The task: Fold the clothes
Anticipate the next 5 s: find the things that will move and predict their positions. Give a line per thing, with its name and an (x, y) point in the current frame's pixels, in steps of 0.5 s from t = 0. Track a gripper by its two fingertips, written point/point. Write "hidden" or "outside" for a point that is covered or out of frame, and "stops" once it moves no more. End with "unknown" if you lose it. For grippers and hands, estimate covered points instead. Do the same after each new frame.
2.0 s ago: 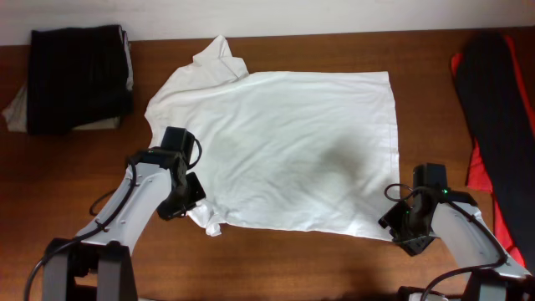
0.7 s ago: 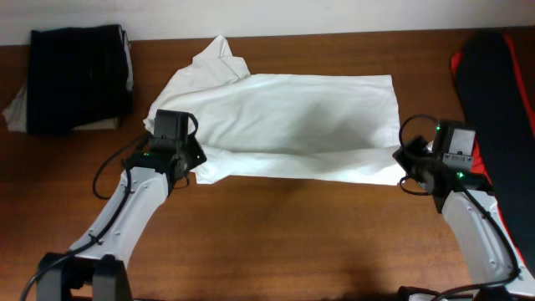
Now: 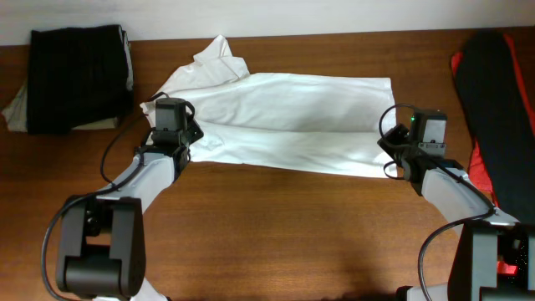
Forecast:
white T-shirt: (267, 118) (266, 118) (266, 118) (266, 120) (255, 137) stops
robot's left gripper: (179, 123)/(181, 122) (156, 138)/(191, 124) (163, 148)/(163, 148) (152, 155)/(152, 155) (118, 180)/(118, 180) (154, 174)/(185, 155) (173, 170)/(191, 160) (182, 170)/(183, 169) (181, 145)/(182, 144) (168, 131)/(188, 122) (170, 157)/(187, 148)
robot's right gripper: (391, 137)/(391, 137) (375, 127)/(405, 147) (374, 158)/(374, 158) (375, 164)/(375, 164) (403, 174)/(403, 174) (372, 132)/(401, 155) (367, 142)/(392, 162) (363, 143)/(388, 162) stops

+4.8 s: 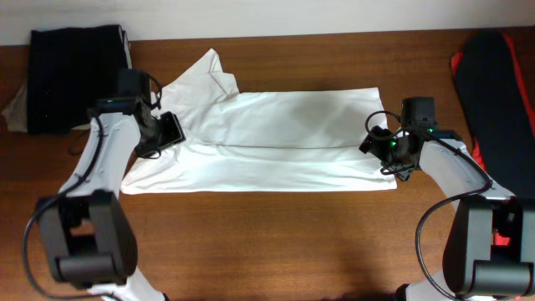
robot's left gripper: (161, 146)/(181, 136) (173, 146)/(188, 139) (176, 121)/(190, 114) (168, 101)/(192, 88) (168, 142)/(196, 129) (192, 127)/(194, 126) (192, 104)/(208, 97) (179, 121)/(206, 108) (208, 133)/(229, 125) (210, 120)/(223, 115) (198, 116)/(216, 109)

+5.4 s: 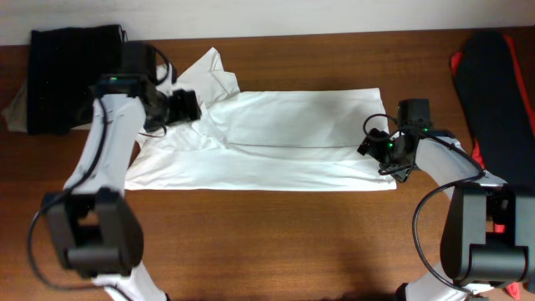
robot's left gripper: (170, 120)/(201, 113) (189, 131)/(211, 124) (196, 124)/(218, 118) (209, 107)/(214, 106) (214, 91)/(214, 90) (202, 43)/(224, 37) (210, 70)/(229, 59) (217, 80)/(235, 70) (218, 76)/(227, 72) (222, 71)/(222, 71) (223, 68)/(223, 68)
robot's right gripper: (361, 149)/(386, 168) (361, 149)/(387, 168) (361, 149)/(387, 168) (361, 149)/(387, 168) (362, 150)/(386, 167) (362, 149)/(386, 167) (362, 149)/(386, 167) (364, 149)/(388, 167) (364, 149)/(388, 167) (368, 112)/(399, 129) (369, 77)/(396, 86)

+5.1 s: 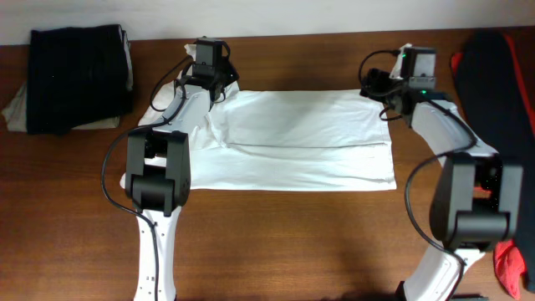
robot's left gripper: (223, 68)/(223, 68) (223, 70)/(223, 70) (224, 69)/(224, 69) (224, 68)/(224, 68) (225, 70)/(225, 70) (203, 71)/(205, 70) (180, 81)/(202, 72) (215, 68)/(236, 62) (222, 72)/(224, 71) (215, 77)/(215, 77) (187, 95)/(187, 95)
robot's right gripper: (363, 80)/(390, 88) (359, 85)/(386, 92) (361, 87)/(384, 93) (366, 91)/(378, 94) (375, 94)/(375, 94) (383, 95)/(383, 95) (390, 101)/(390, 101) (389, 102)/(389, 102) (389, 102)/(389, 102) (389, 104)/(389, 104) (391, 120)/(392, 120)

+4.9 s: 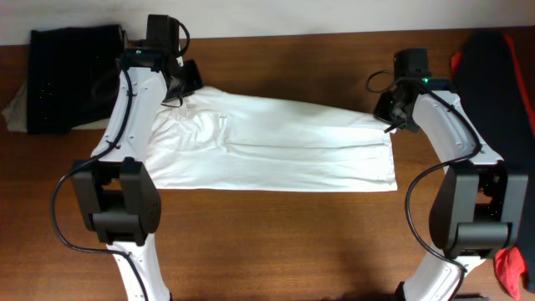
white T-shirt: (257, 143) (258, 158) (258, 160) (258, 161) (258, 161) (258, 161) (258, 161) (258, 161) (258, 161) (257, 161) (251, 163)
robot's left gripper: (189, 86)/(189, 86) (182, 140)/(182, 140) (179, 165)/(182, 164) (169, 140)/(204, 132) (189, 140)/(193, 140) (177, 152)/(177, 152) (159, 172)/(159, 172) (142, 178)/(174, 171) (174, 149)/(174, 149) (171, 164)/(171, 164) (138, 176)/(138, 176)
robot's right gripper: (392, 118)/(392, 118) (384, 139)/(384, 139) (363, 152)/(383, 161) (351, 142)/(378, 154) (351, 142)/(377, 154) (351, 142)/(377, 153) (345, 151)/(368, 160) (344, 149)/(368, 158) (347, 153)/(349, 154) (359, 166)/(359, 166) (371, 160)/(372, 160)

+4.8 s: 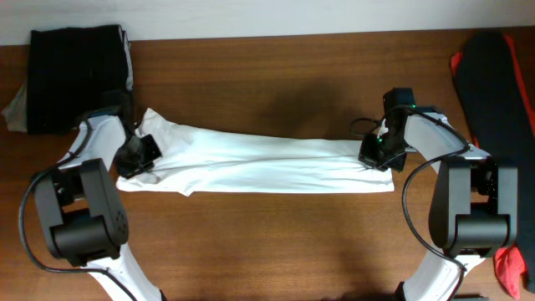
white T-shirt: (253, 162) (248, 163) (245, 164) (242, 164) (245, 164) (255, 163) (244, 163) stops
robot's left gripper: (148, 168)/(148, 168) (112, 171)/(123, 162) (100, 179)/(134, 153) (100, 178)/(134, 152) (100, 178)/(134, 153) (109, 187)/(142, 163) stops
robot's right gripper: (368, 166)/(368, 166) (378, 126)/(411, 138) (386, 153)/(414, 171) (355, 162)/(374, 175) (378, 172)/(378, 172) (348, 153)/(349, 154) (296, 163)/(296, 163) (271, 168)/(280, 167) (304, 129)/(315, 130) (276, 166)/(276, 166) (252, 167)/(257, 167)

